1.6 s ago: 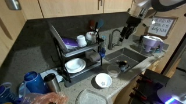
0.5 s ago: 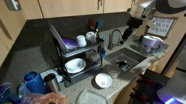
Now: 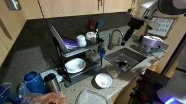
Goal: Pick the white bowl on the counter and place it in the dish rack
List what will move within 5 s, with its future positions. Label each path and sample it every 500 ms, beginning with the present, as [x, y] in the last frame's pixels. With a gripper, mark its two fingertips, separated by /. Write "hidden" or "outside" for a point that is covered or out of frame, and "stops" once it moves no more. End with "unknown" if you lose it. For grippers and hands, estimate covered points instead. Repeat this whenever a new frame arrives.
gripper: [124, 41]/[122, 45] [123, 45]/[122, 49] [121, 54]/[124, 60] [121, 56]/[126, 63] [120, 58]/[127, 66] [117, 66]/[125, 76] [114, 73]/[122, 84] [112, 78]/[120, 88] [113, 82]/[120, 92] [113, 82]/[119, 91] [110, 81]/[117, 90]

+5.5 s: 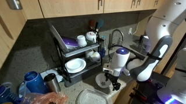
white bowl with flower print: [103, 81] [103, 81] [102, 80] [100, 80] [99, 79] [97, 78] [95, 76] [92, 73] [90, 68] stops
gripper: [107, 81]/[113, 89] [104, 83]/[110, 89] [105, 86]/[106, 88] [104, 86]/[105, 87] [102, 85]/[103, 86] [100, 83]/[101, 84] [99, 82]/[99, 83] [95, 78]/[96, 79] [93, 74]/[93, 75] stops

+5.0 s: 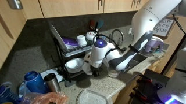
white bowl with flower print: [90, 68] [87, 67] [84, 65] [81, 63] [79, 62] [79, 62] [79, 62] [79, 62] [80, 62] [78, 62] [77, 63]
gripper: [92, 74]/[93, 75] [89, 72]/[90, 73] [87, 71]/[87, 72] [83, 69]/[83, 70] [79, 66]/[79, 68] [79, 67]/[80, 68] [79, 67]/[79, 68] [79, 66]/[79, 67] [79, 66]/[79, 67] [76, 67]/[76, 68] [75, 67]/[75, 68]

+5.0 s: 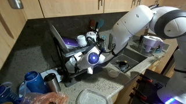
gripper: [75, 67]/[75, 68] [74, 66]/[74, 67] [74, 65]/[74, 66] [74, 66]/[74, 67] [74, 66]/[74, 67] [74, 65]/[74, 68] [74, 63]/[73, 68] [73, 60]/[71, 68] [74, 60]/[71, 68] [76, 65]/[75, 74] [82, 73]/[83, 83]

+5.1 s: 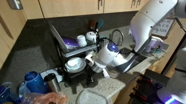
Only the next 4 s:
gripper: [83, 74]/[85, 85] [94, 76]/[96, 87] [99, 67]/[101, 77] [100, 68]/[102, 77] [103, 66]/[103, 75] [109, 62]/[108, 71] [118, 60]/[115, 69] [125, 62]/[121, 69] [126, 61]/[122, 67]

